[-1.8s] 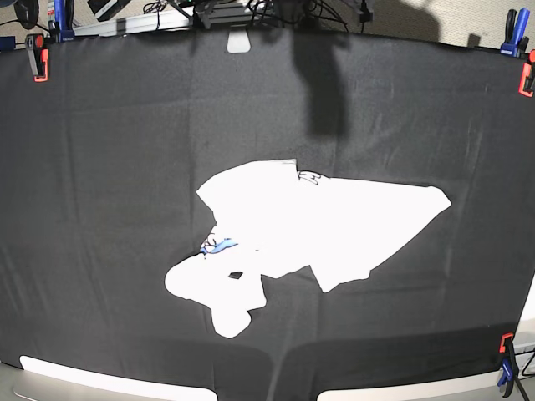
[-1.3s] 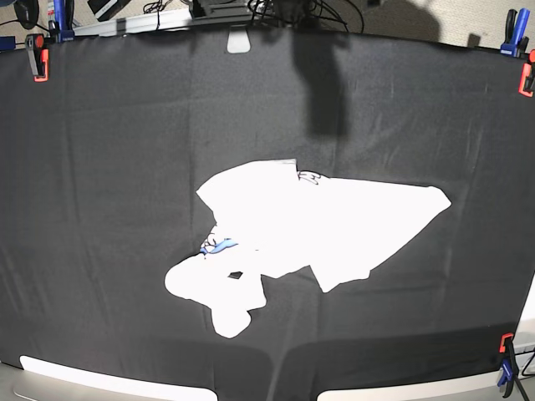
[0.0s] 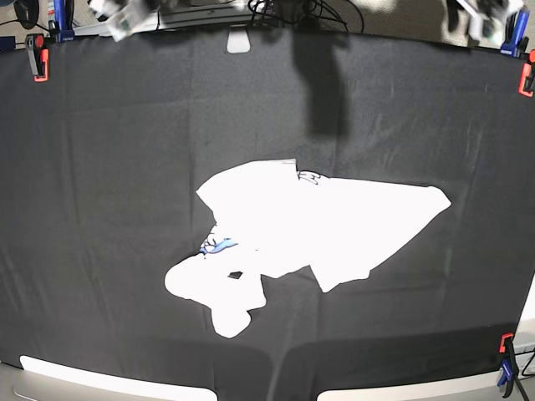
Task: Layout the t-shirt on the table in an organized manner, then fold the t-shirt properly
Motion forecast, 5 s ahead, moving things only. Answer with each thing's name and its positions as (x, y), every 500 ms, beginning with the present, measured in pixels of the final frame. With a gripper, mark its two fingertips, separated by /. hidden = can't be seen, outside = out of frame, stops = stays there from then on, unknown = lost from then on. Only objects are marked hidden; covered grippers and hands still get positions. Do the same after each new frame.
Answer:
white printed t-shirt: (298, 235) (298, 235) (298, 235) (297, 234) (296, 234) (295, 233) (295, 233) (294, 233) (281, 229) (231, 206) (230, 206)
robot's left gripper: (461, 40)/(449, 37) (471, 102)/(458, 98) (473, 110)/(460, 106) (473, 109)/(459, 106) (473, 110)/(459, 106) (474, 118)/(461, 114) (474, 117)/(461, 113) (474, 117)/(461, 113) (473, 117)/(460, 113) (449, 137)/(436, 133) (377, 202)/(363, 198)
robot's right gripper: (183, 6)/(169, 15) (207, 107)/(187, 122) (312, 162)/(291, 181) (332, 181)/(316, 196) (311, 195)/(293, 209) (309, 204)/(290, 218) (292, 219)/(271, 231) (275, 212)/(275, 212) (142, 193)/(142, 193) (36, 140)/(36, 140) (36, 136)/(35, 136)

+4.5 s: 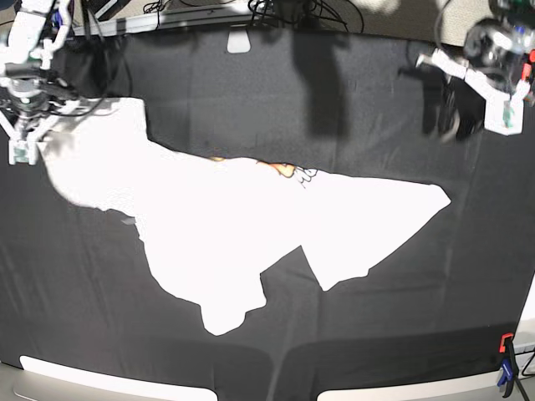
white printed t-shirt: (231, 206) (230, 206) (229, 206) (230, 206) (233, 199) (242, 184) (263, 165) stops
robot's left gripper: (449, 137)/(436, 133) (377, 202)/(363, 198) (366, 266)/(352, 265) (347, 257)/(346, 257) (390, 222)/(388, 222) (453, 139)/(453, 139) (461, 79)/(460, 79) (473, 81)/(461, 79) (465, 74)/(452, 73) stops
robot's right gripper: (36, 140)/(36, 140) (36, 136)/(35, 136) (45, 139)/(45, 139) (45, 143)/(44, 143) (47, 148)/(47, 148) (55, 139)/(43, 138) (57, 129)/(45, 128) (61, 141)/(49, 140) (71, 105)/(59, 103) (89, 90)/(88, 90) (61, 115)/(61, 115)

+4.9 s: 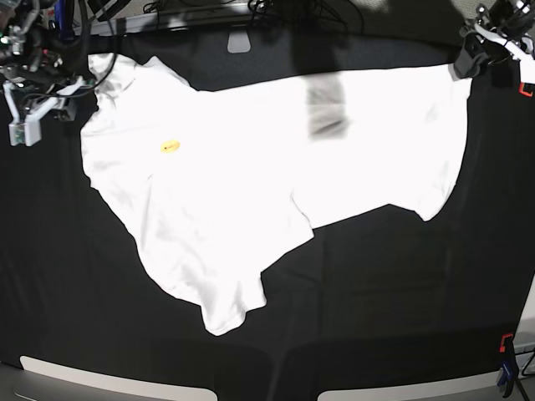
white printed t-shirt: (262, 165) (262, 165) (262, 165) (262, 165) (262, 165) (262, 165) (262, 165) (261, 162) (257, 151) (250, 147) (260, 169)
robot's left gripper: (463, 75)/(455, 74) (464, 75)/(456, 75) (464, 75)/(456, 75) (464, 74)/(456, 74) (485, 77)/(472, 77) (467, 74)/(457, 76) (437, 77)/(427, 78) (468, 81)/(467, 81) (506, 63)/(506, 63) outside outside
robot's right gripper: (67, 114)/(67, 114) (66, 109)/(47, 109) (122, 84)/(102, 87) (115, 88)/(114, 88) (115, 88)/(114, 88) (115, 88)/(114, 88) (115, 87)/(114, 87) (105, 92)/(104, 92) (22, 103)/(22, 103) outside outside

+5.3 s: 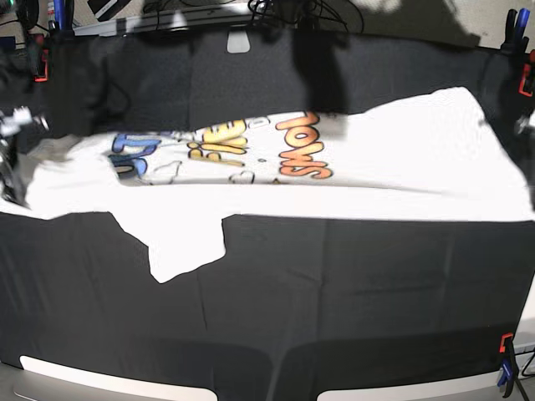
white printed t-shirt: (279, 177) (292, 191) (288, 275) (291, 270) (293, 265) (293, 265) (293, 265) (293, 265) (293, 265) (281, 271) (268, 279)
robot's left gripper: outside (477, 259)/(477, 259) (474, 359)/(474, 359) (484, 371)/(466, 379) (471, 306)/(455, 310) (477, 248)/(457, 243) (453, 163)/(438, 145) (459, 174)/(446, 157) (454, 176)/(448, 166) (448, 198)/(447, 197) (445, 300)/(445, 299)
robot's right gripper: (7, 201)/(6, 201) (89, 241)/(88, 241) (95, 356)/(94, 356) (98, 399)/(74, 396) (114, 354)/(90, 353) (106, 314)/(84, 317) (88, 260)/(66, 263) (90, 252)/(68, 255) (91, 252)/(68, 255) (90, 252)/(68, 255) (94, 254)/(72, 258)

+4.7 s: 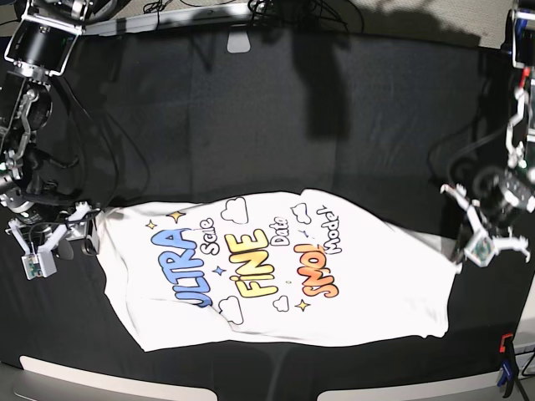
white printed t-shirt: (273, 274) (265, 282) (261, 286) (263, 285) (264, 284) (267, 283) (286, 268) (302, 247) stops
robot's left gripper: (451, 254)/(450, 254) (450, 312)/(449, 312) (465, 326)/(451, 324) (467, 313)/(456, 314) (453, 284)/(442, 284) (439, 266)/(439, 266) (460, 200)/(460, 200) (503, 193)/(490, 193) (485, 220)/(473, 223) (492, 212)/(480, 215) (478, 226)/(477, 226)
robot's right gripper: (90, 252)/(68, 255) (94, 254)/(72, 257) (107, 253)/(85, 255) (107, 249)/(86, 252) (108, 248)/(86, 251) stops

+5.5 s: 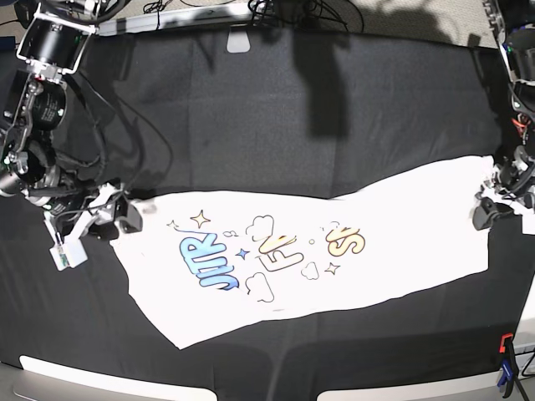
white printed t-shirt: (302, 247) (302, 247) (302, 247) (302, 247) (302, 247) (302, 247) (302, 247) (295, 236) (325, 247) stops
robot's left gripper: (473, 229)/(473, 229) (473, 229)/(473, 229) (473, 228)/(473, 228) (473, 228)/(473, 228) (473, 223)/(472, 223) (472, 218)/(471, 218) (472, 218)/(471, 218) (472, 218)/(471, 218) (472, 218)/(471, 218) (471, 213)/(470, 213) (471, 213)/(471, 213)
robot's right gripper: (132, 231)/(112, 236) (160, 170)/(142, 187) (132, 189)/(114, 204) (131, 209)/(129, 210) (116, 204)/(116, 204) (125, 203)/(110, 221) (121, 213)/(120, 215) (115, 182)/(113, 184) (126, 276)/(124, 276) (163, 311)/(151, 314) (200, 311)/(188, 317)

